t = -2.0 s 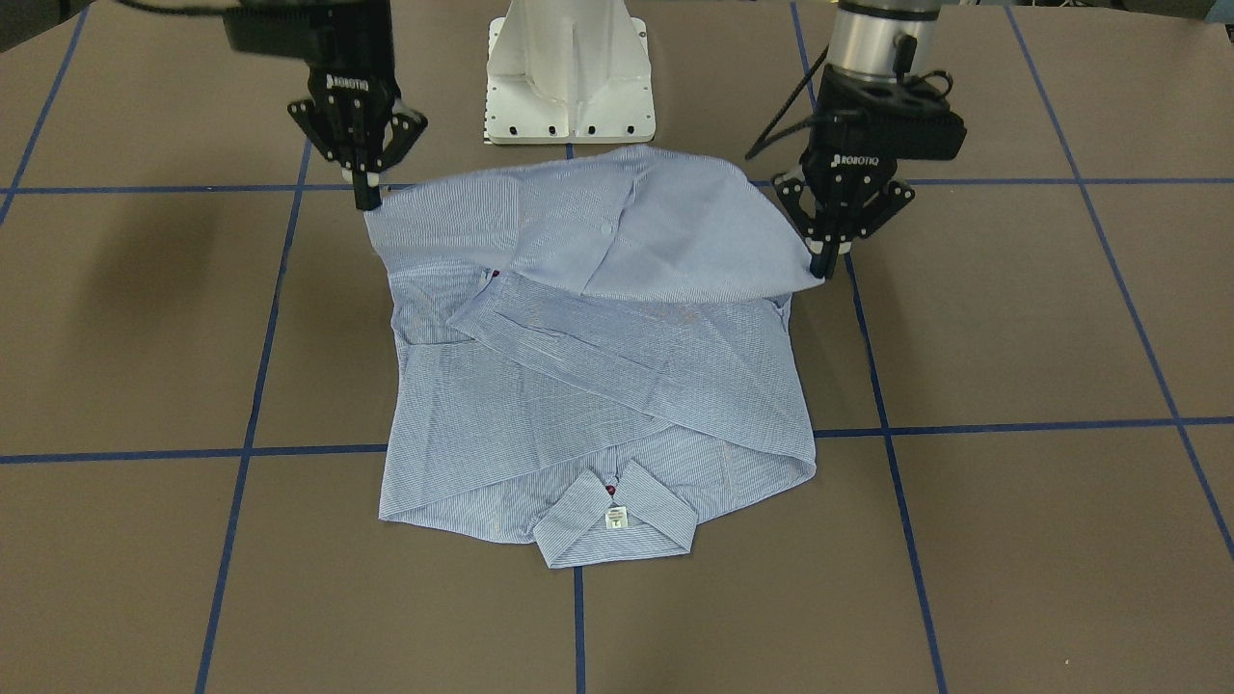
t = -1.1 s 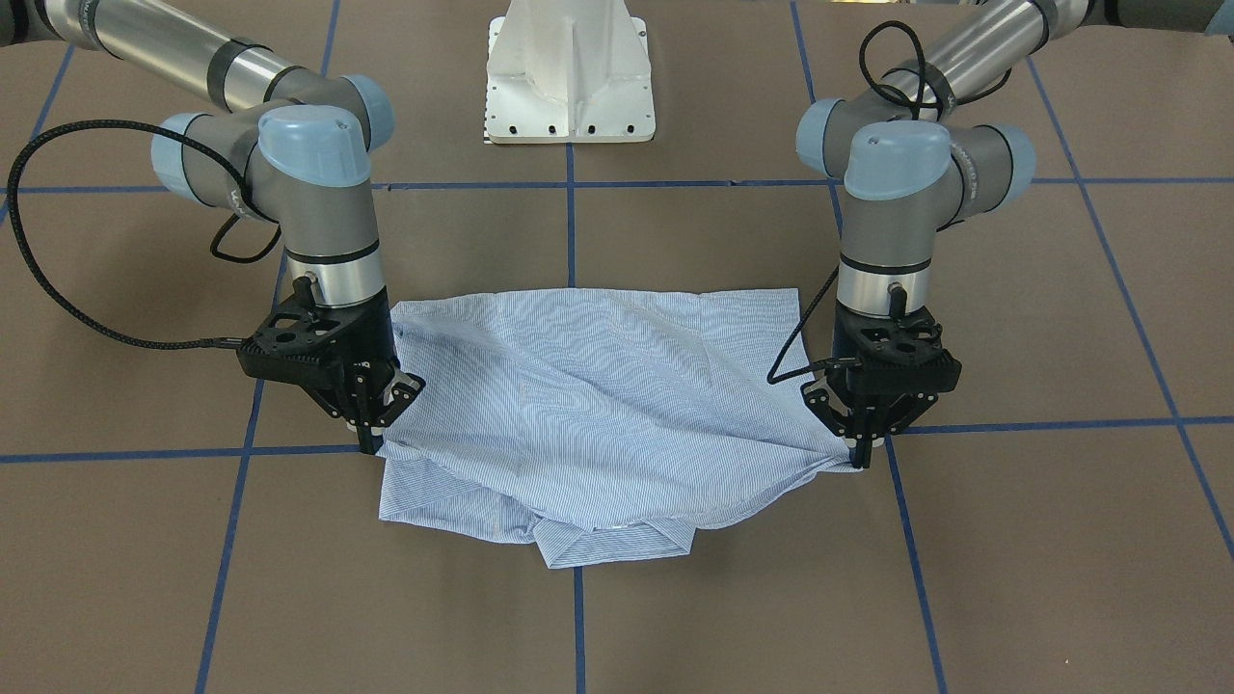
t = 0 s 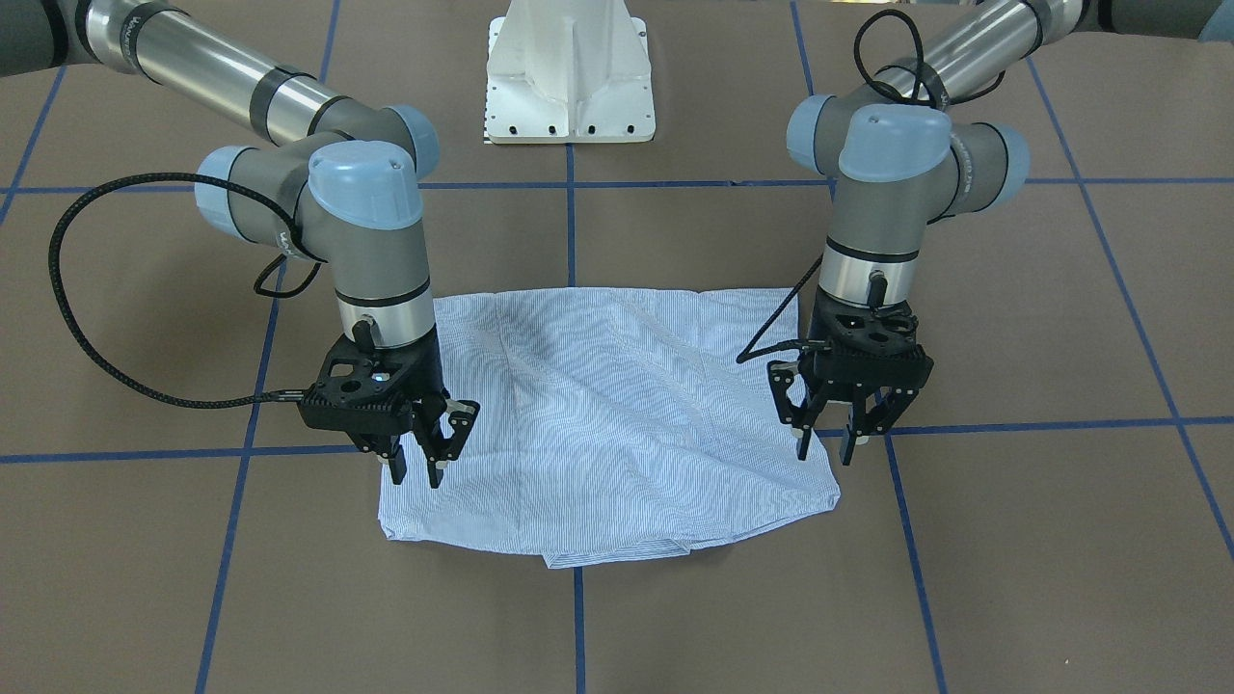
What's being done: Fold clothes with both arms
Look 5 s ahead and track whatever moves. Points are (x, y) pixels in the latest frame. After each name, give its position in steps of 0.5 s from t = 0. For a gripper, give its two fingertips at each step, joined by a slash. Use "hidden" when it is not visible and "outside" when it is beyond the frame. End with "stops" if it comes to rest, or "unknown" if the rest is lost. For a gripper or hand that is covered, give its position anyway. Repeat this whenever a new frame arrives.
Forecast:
light blue striped shirt: (602, 420) (602, 420) (602, 420) (602, 420) (602, 420) (613, 422) (623, 423) (672, 449) (735, 493) (738, 508) (740, 517)
robot's left gripper: (837, 460)/(808, 456) (845, 367)/(767, 344) (817, 303)/(752, 289) (819, 314)/(765, 306) (814, 321)/(765, 313) (775, 307)/(763, 304) (777, 298)/(775, 298) (891, 407)/(889, 406) (947, 577)/(945, 577) (942, 634)/(925, 632) (1011, 544)/(933, 520)
robot's right gripper: (432, 481)/(406, 479) (424, 421)/(342, 426) (395, 393)/(312, 399) (393, 393)/(309, 400) (391, 396)/(307, 402) (393, 396)/(309, 402) (402, 392)/(320, 399) (420, 384)/(338, 392) (445, 369)/(362, 382) (483, 343)/(403, 356) (560, 309)/(493, 300)

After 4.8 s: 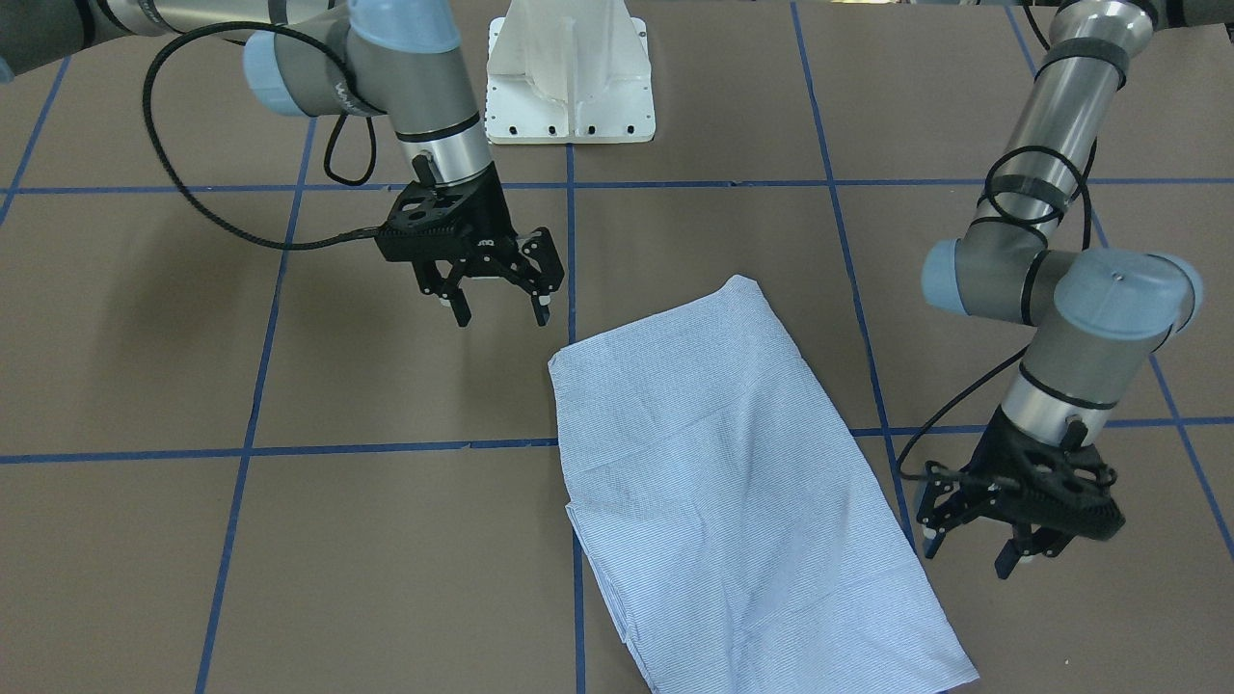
light blue striped shirt: (740, 517) (740, 517) (740, 517) (740, 517) (740, 517) (740, 517) (722, 499) (701, 480) (681, 460) (660, 428) (642, 399)
robot's left gripper: (986, 581)/(929, 565) (1023, 524)/(937, 497) (1024, 521)/(939, 495) (1024, 519)/(939, 492) (1025, 518)/(940, 492) (1027, 517)/(942, 491) (1028, 515)/(944, 489) (1024, 511)/(940, 486) (1010, 490)/(928, 465) (934, 383)/(863, 354) (823, 251)/(771, 234)
robot's right gripper: (538, 323)/(465, 325) (579, 312)/(523, 292) (591, 354)/(542, 332) (603, 370)/(560, 352) (610, 368)/(568, 350) (607, 368)/(570, 352) (597, 364)/(584, 359) (592, 357)/(589, 357) (549, 291)/(546, 290) (542, 226)/(540, 226) (541, 221)/(538, 220)

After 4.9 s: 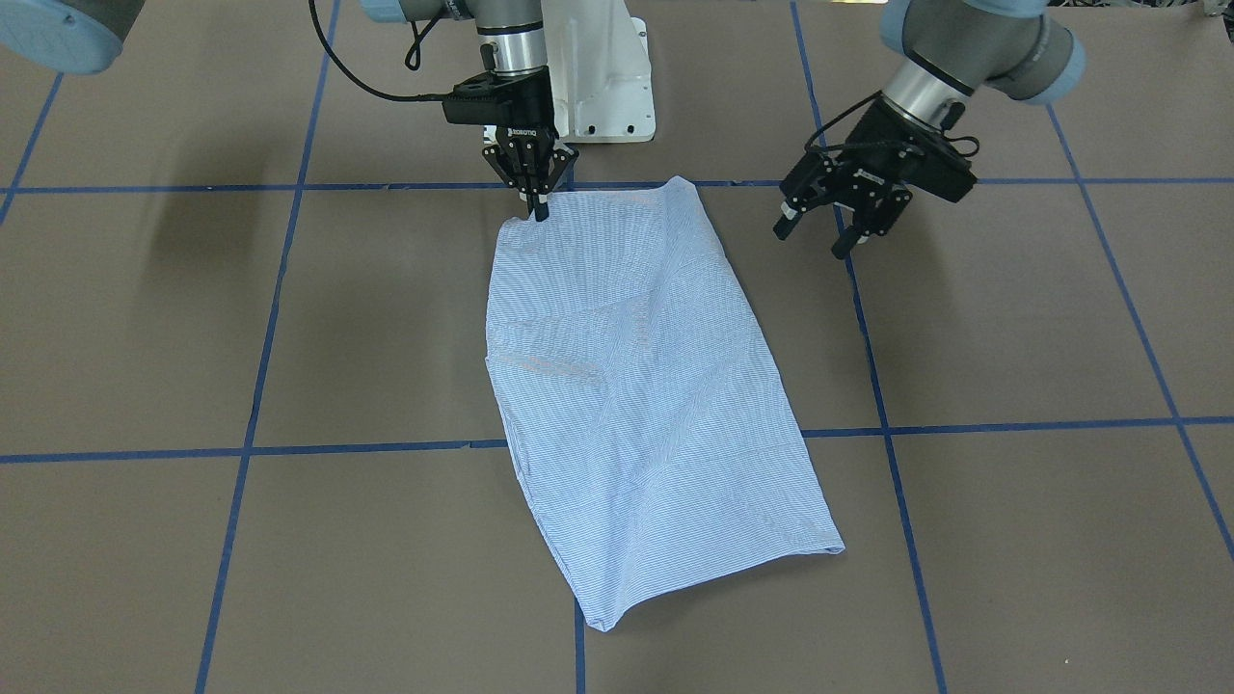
light blue striped shirt: (642, 399) (642, 399) (642, 399) (642, 399) (642, 399) (642, 399) (642, 399) (642, 399) (639, 394) (626, 369) (610, 339)
robot's left gripper: (834, 259)/(780, 240) (753, 206)/(712, 201) (695, 185)/(663, 191) (697, 185)/(666, 192) (699, 191)/(667, 197) (697, 194)/(669, 200) (695, 197)/(670, 202) (683, 199)/(671, 201) (669, 192)/(668, 192) (652, 143)/(651, 143) (655, 83)/(654, 83)
robot's right gripper: (541, 221)/(539, 220) (539, 220)/(537, 220) (539, 220)/(536, 220) (539, 220)/(536, 220) (538, 221)/(536, 220) (536, 221)/(534, 221) (536, 221)/(534, 221) (536, 221)/(534, 221) (528, 222)/(526, 222) (510, 168)/(508, 167) (493, 111)/(491, 112)

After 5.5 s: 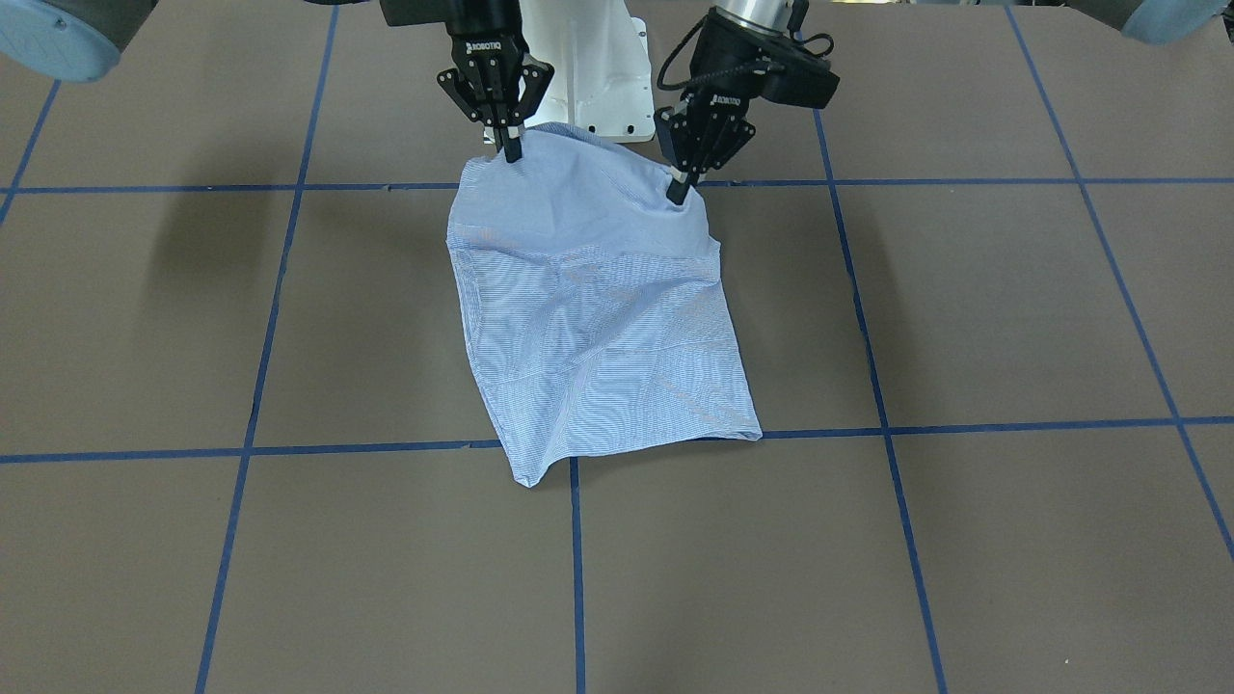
light blue striped shirt: (594, 308) (601, 341) (607, 372) (612, 382) (616, 393) stops
robot's left gripper: (677, 203)/(677, 203) (731, 322)/(730, 322) (737, 394)/(736, 394) (748, 422)/(747, 422) (771, 426)/(739, 428) (885, 393)/(809, 377) (1130, 359)/(1039, 333) outside/(1232, 286) outside outside outside
robot's right gripper: (513, 164)/(510, 164) (537, 266)/(534, 265) (583, 404)/(580, 404) (575, 445)/(572, 444) (598, 454)/(568, 448) (546, 423)/(460, 417) (232, 330)/(131, 343) outside outside outside outside

